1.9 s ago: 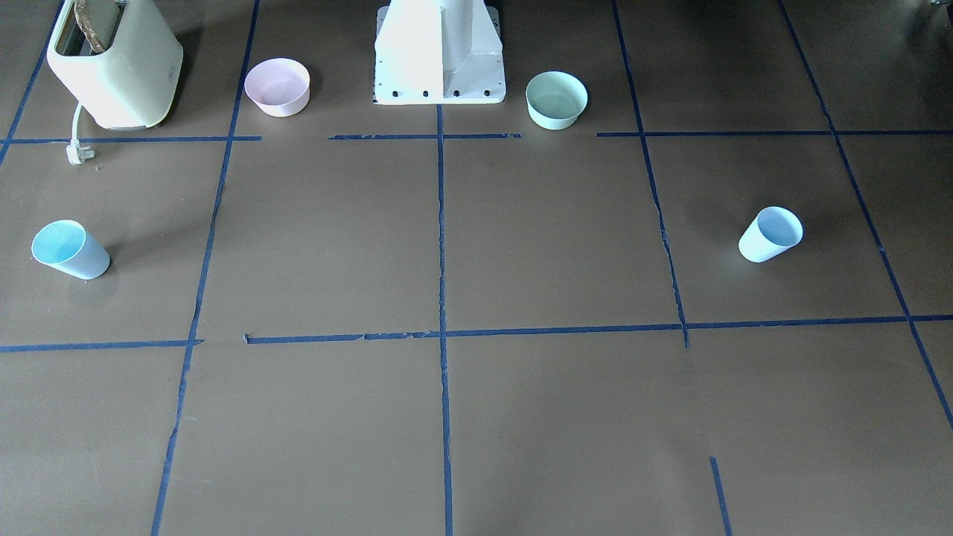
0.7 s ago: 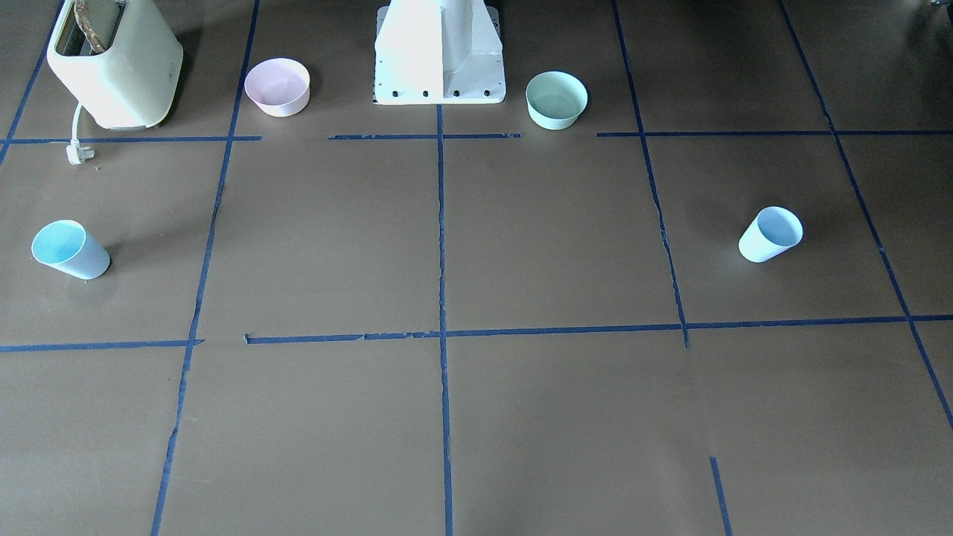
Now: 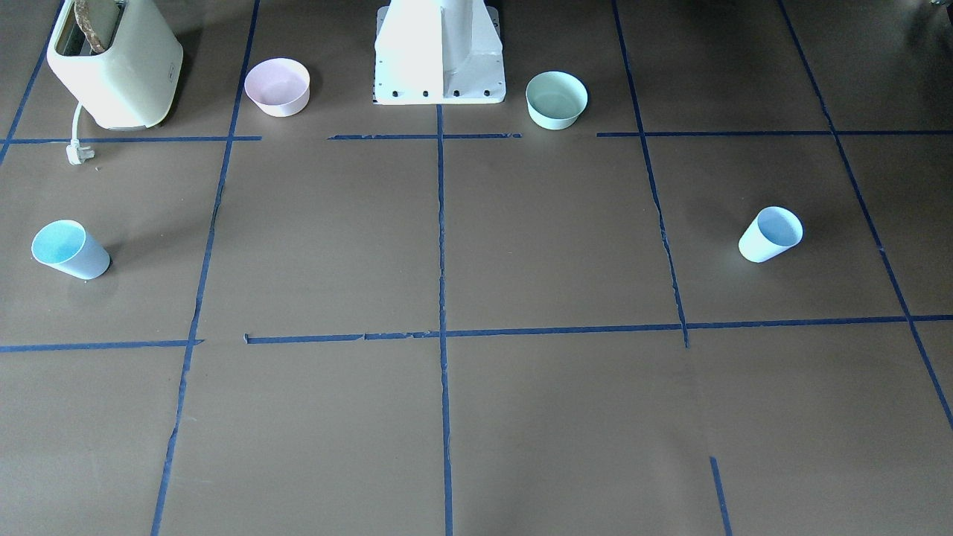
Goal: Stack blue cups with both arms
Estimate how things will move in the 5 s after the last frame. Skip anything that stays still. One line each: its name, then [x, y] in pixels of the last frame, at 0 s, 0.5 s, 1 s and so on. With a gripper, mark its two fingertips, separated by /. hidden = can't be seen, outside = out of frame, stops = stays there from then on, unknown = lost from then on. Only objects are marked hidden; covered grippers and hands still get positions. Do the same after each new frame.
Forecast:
pale blue cup: [770, 234] [770, 234] [770, 234] [770, 234] [770, 234] [765, 231] [757, 225] [685, 218] [591, 215] [521, 224] [450, 232]
robot's left gripper: outside outside [906, 203]/[857, 206] [838, 227]/[794, 231] [811, 226]/[769, 230] [800, 229]/[766, 233] [773, 228]/[771, 228] [728, 217]/[727, 217] [571, 203]/[569, 203] [469, 213]/[467, 213] [459, 228]/[457, 228]

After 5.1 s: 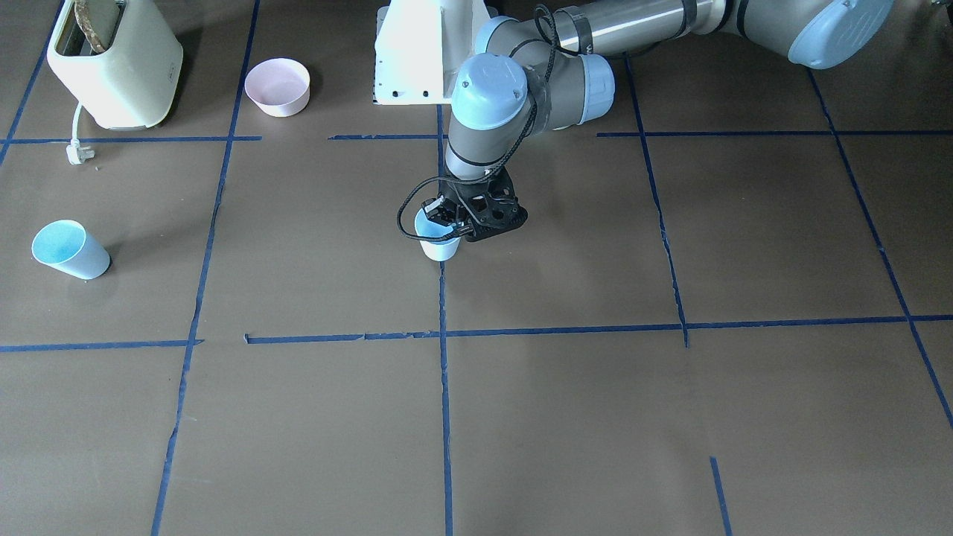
blue cup: [70, 249] [70, 249] [70, 249] [70, 249] [70, 249] [70, 249] [70, 249] [70, 248] [73, 246] [76, 243] [98, 238]
robot's left gripper: [459, 228]/[457, 228] [461, 226]/[457, 227] [483, 222]/[448, 232] [502, 196]/[453, 206] [558, 169]/[506, 176] [666, 156]/[611, 159] [739, 138]/[681, 140] [799, 132]/[740, 131] [830, 130]/[769, 130] [890, 135]/[825, 134] outside/[888, 156]
robot's right gripper: outside outside outside outside outside outside outside [49, 236]/[0, 238] [69, 242]/[20, 244] [73, 248]/[47, 250] [74, 244]/[72, 244]

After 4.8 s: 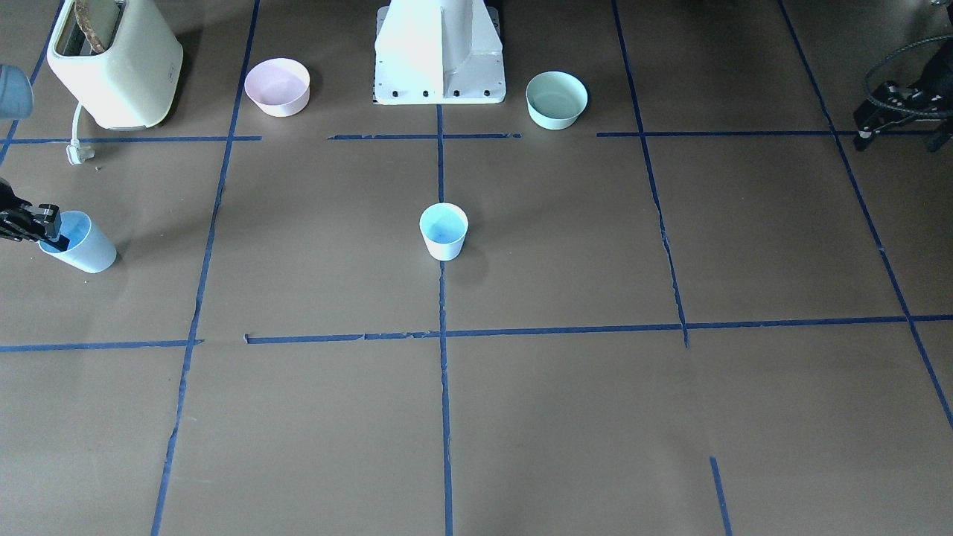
blue cup: [77, 241] [132, 232] [187, 222] [278, 210] [402, 197] [450, 196] [447, 204] [443, 207] [442, 215] [441, 224] [441, 228]
robot's left gripper: [925, 149]/[859, 148] outside/[934, 167] outside outside stops
robot's right gripper: [68, 248]/[66, 249] [98, 244]/[97, 245] [191, 229]/[189, 229] [331, 204]/[329, 204] [423, 197]/[422, 197] [437, 211]/[435, 211] [432, 215]/[430, 215] [428, 216]/[426, 216] [434, 216]/[417, 216] [452, 211]/[397, 209] [441, 207]/[384, 206]

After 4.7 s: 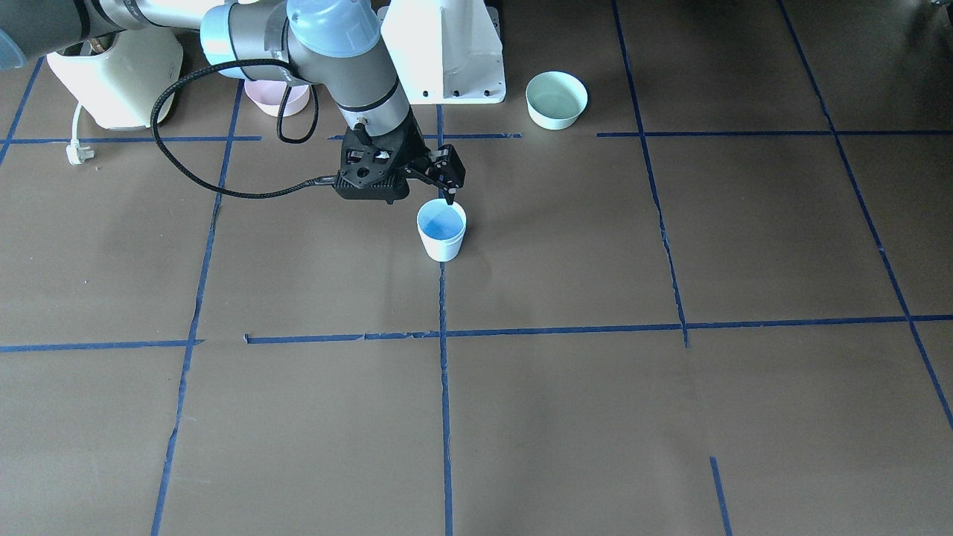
robot's right gripper: [453, 208]/[397, 207] [412, 208]/[354, 206] [255, 229]/[192, 233] [32, 248]/outside outside outside outside outside stops

